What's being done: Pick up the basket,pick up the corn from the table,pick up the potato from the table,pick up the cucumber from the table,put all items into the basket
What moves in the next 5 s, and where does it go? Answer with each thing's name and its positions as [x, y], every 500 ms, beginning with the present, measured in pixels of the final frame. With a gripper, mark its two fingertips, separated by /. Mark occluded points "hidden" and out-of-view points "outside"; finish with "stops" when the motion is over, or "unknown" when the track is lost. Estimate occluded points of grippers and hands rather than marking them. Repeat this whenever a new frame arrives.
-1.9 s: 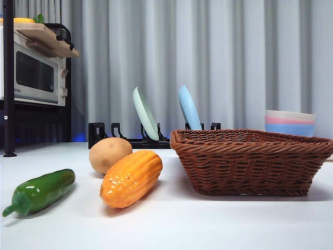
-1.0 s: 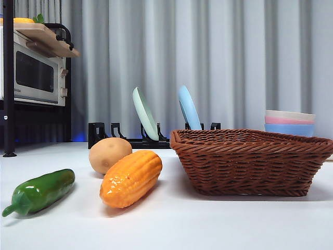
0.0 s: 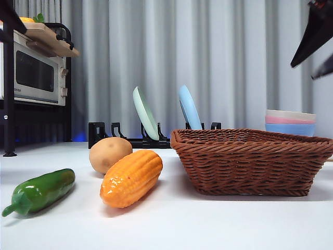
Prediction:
brown wicker basket: [252, 162] [252, 162] [252, 162] [257, 120] [263, 51] [265, 40] [265, 47] [244, 86] [233, 83] stops
tan potato: [111, 156] [111, 156] [111, 156] [111, 156] [111, 156] [111, 155] [115, 107] hidden [236, 58] [244, 65] [242, 66]
left gripper: [10, 42]/[26, 32] [7, 47]/[35, 24] [6, 49]/[35, 26] [19, 62]/[52, 33] [82, 111]/[117, 96] [94, 153]/[133, 150] [97, 101]/[132, 102] outside [210, 60]/[261, 44] [212, 63]/[267, 39] outside
right gripper: [292, 66]/[312, 78] [272, 95]/[311, 115] [263, 134]/[295, 146] [276, 100]/[285, 103] [300, 24]/[305, 26] [307, 10]/[312, 12] [302, 20]/[306, 22] [263, 67]/[268, 68] [255, 57]/[261, 58] [253, 57]/[258, 58] [252, 57]/[258, 58]

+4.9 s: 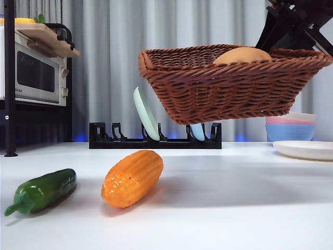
brown wicker basket: [234, 83] [234, 83] [235, 85] [235, 86] [236, 86] [230, 85] [226, 87] [226, 78] [229, 68] [245, 63] [249, 65]
tan potato: [242, 66] [242, 66] [243, 66] [244, 67] [244, 67] [239, 65] [239, 65] [239, 61] [242, 56] [257, 52] [262, 51]
green pepper-like cucumber: [42, 192] [42, 192] [42, 192] [38, 181] [32, 166] [175, 12] hidden hidden hidden hidden hidden
left gripper: outside [21, 98]/[77, 92] [36, 145]/[84, 145] [46, 173]/[81, 179] [44, 160]/[68, 167] [174, 4]/[191, 0] [171, 42]/[210, 16] [113, 44]/[163, 14] [62, 56]/[117, 32] [107, 159]/[160, 161] [116, 173]/[147, 181]
right gripper: [252, 57]/[258, 58] [252, 57]/[258, 58] [253, 58]/[258, 59] [254, 59]/[259, 60] [254, 59]/[259, 60] [247, 58]/[253, 59] [243, 57]/[248, 58] [248, 51]/[253, 52] [257, 45]/[262, 46] [273, 42]/[278, 43] [277, 41]/[282, 42]

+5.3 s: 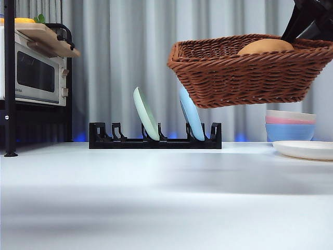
brown wicker basket: [252, 70] [236, 73] [231, 77] [222, 113] [206, 157] [207, 161] stops
tan potato: [266, 54] [254, 50] [249, 54] [240, 93] [225, 140] [226, 146] stops
orange corn cob: hidden hidden [188, 56] [179, 104] [173, 146] [174, 149] stops
left gripper: outside outside [167, 30]/[199, 26] [149, 7]/[190, 0] outside outside outside outside outside outside outside
right gripper: [279, 45]/[284, 46] [261, 46]/[267, 47] [255, 49]/[260, 50] [248, 83]/[253, 85] [237, 99]/[252, 108] [236, 32]/[274, 61] [255, 0]/[294, 13] outside outside outside outside

